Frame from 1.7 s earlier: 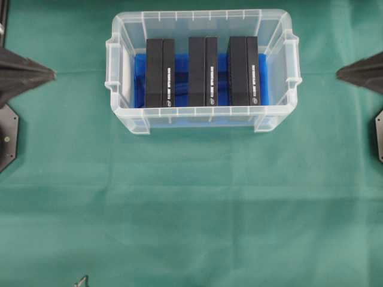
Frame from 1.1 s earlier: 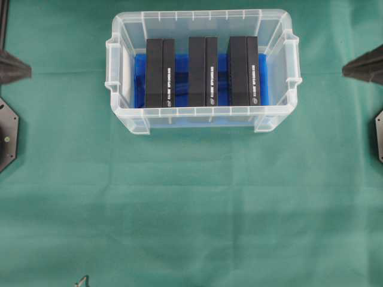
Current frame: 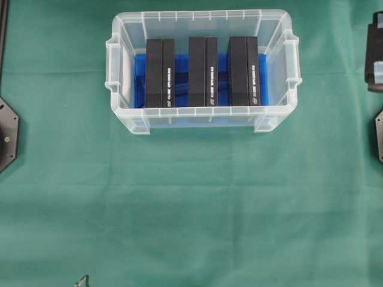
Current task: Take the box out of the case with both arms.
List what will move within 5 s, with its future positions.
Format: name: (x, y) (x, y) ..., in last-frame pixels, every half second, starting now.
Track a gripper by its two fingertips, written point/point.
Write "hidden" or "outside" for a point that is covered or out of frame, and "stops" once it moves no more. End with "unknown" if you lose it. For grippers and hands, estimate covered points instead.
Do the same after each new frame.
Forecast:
robot's left gripper: outside outside outside outside outside/(0, 66) (0, 68)/(5, 68) outside/(18, 79) outside/(23, 79) outside/(27, 74) (6, 73)/(53, 72) (64, 53)/(112, 55)
robot's right gripper: outside outside outside outside (377, 51)/(379, 51) (358, 59)/(380, 60) (349, 56)/outside (349, 54)/outside (347, 57)/outside (343, 62)/outside (289, 52)/(337, 54)

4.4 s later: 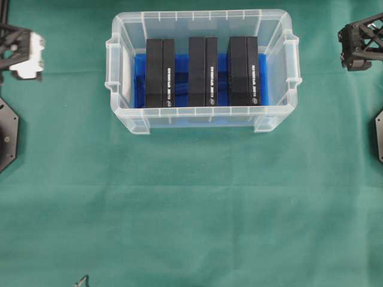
robot's left gripper: outside/(43, 74) (56, 56)/(104, 57) (81, 53)/(128, 55) (103, 54)/(150, 57) (116, 56)/(162, 58) (123, 60)/(168, 62) (126, 60)/(171, 63) (128, 60)/(173, 63) stops
robot's right gripper: (345, 62)/outside (299, 54)/(347, 57) (244, 46)/(292, 46) (237, 57)/(284, 56) (227, 58)/(273, 56) stops

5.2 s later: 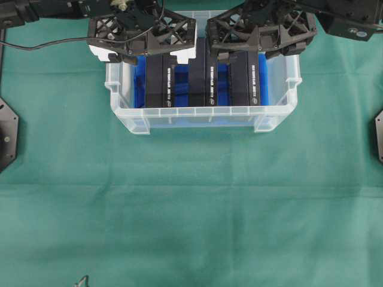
black camera box: (160, 80) (160, 80) (160, 80) (160, 81) (159, 81) (158, 81) (158, 81) (163, 73) (161, 59) (159, 44) (158, 37)
black camera box: (244, 78) (243, 78) (243, 79) (242, 80) (242, 80) (241, 80) (241, 80) (242, 74) (249, 58) (251, 40) (253, 28)
robot's left gripper: (132, 60)/(177, 62) (136, 66)/(179, 68) (140, 75)/(180, 77) (136, 76)/(175, 78) (136, 77)/(173, 78) (140, 75)/(170, 76) (141, 75)/(171, 76) (148, 67)/(179, 68) (146, 51)/(180, 53) (141, 25)/(179, 27) (140, 13)/(181, 15)
robot's right gripper: (225, 57)/(272, 57) (227, 62)/(272, 61) (227, 72)/(270, 71) (226, 77)/(267, 74) (225, 76)/(265, 75) (226, 74)/(255, 75) (225, 74)/(254, 76) (227, 69)/(257, 71) (231, 44)/(264, 45) (232, 18)/(268, 21) (239, 4)/(278, 7)

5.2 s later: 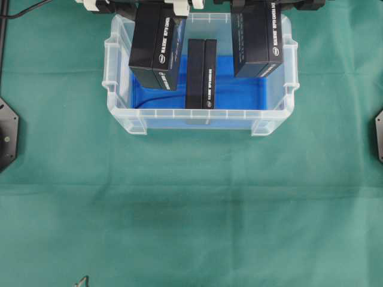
black camera box: (157, 36) (156, 36) (156, 36) (156, 37) (156, 39) (157, 48) (155, 78) (153, 112) (151, 147) (147, 157) (143, 156)
black camera box: (256, 25) (256, 25) (256, 27) (255, 28) (255, 30) (255, 38) (261, 66) (263, 104) (266, 143) (268, 156) (274, 164)
robot's left gripper: (138, 13)/(179, 16) (136, 12)/(178, 15) (136, 12)/(177, 16) (136, 13)/(178, 16) (137, 15)/(178, 19) (138, 22)/(180, 26) (137, 64)/(179, 70) (133, 122)/(176, 129) (128, 150)/(171, 157) (123, 146)/(167, 153) (120, 144)/(163, 155)
robot's right gripper: (239, 5)/(278, 8) (239, 6)/(278, 9) (238, 7)/(277, 10) (238, 8)/(277, 10) (238, 10)/(277, 13) (236, 20)/(275, 21) (239, 56)/(279, 57) (240, 112)/(281, 111) (246, 144)/(288, 144) (251, 147)/(293, 147) (257, 154)/(301, 155)

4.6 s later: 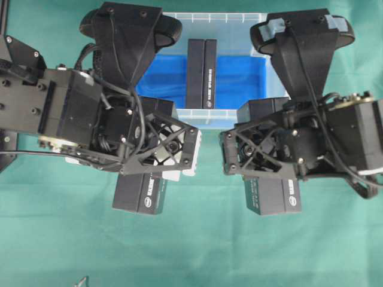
black camera box: (146, 155) (142, 156) (141, 169) (144, 170) (146, 172) (149, 173) (143, 184) (146, 193) (151, 199) (155, 201) (154, 201)
black camera box: (269, 156) (275, 165) (277, 175) (274, 175) (270, 174) (267, 174) (250, 187) (242, 194) (238, 195) (237, 190) (239, 186)
robot's left gripper: (122, 145)/(166, 153) (120, 145)/(163, 155) (117, 160)/(162, 165) (117, 160)/(162, 166) (117, 158)/(162, 164) (128, 167)/(169, 173) (117, 185)/(151, 185) (127, 195)/(159, 197) (134, 198)/(165, 202) (132, 193)/(172, 198) (134, 190)/(173, 193)
robot's right gripper: (251, 147)/(293, 147) (258, 155)/(301, 157) (260, 165)/(304, 164) (265, 165)/(309, 164) (264, 163)/(308, 162) (251, 166)/(290, 165) (235, 180)/(268, 179) (229, 190)/(260, 188) (224, 190)/(254, 187) (225, 185)/(269, 182) (228, 183)/(272, 181)

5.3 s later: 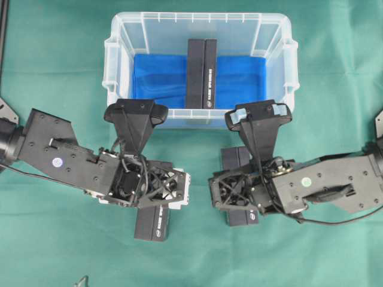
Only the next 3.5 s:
robot's left gripper: (135, 190)/(174, 193) (136, 182)/(179, 188) (125, 168)/(174, 177) (120, 164)/(171, 173) (119, 165)/(170, 175) (101, 162)/(151, 173) (32, 151)/(82, 159) outside/(25, 149)
robot's right gripper: (226, 184)/(270, 183) (224, 183)/(272, 181) (233, 176)/(288, 171) (238, 170)/(297, 165) (238, 170)/(297, 165) (247, 170)/(306, 160) (311, 151)/(373, 141) (353, 135)/outside

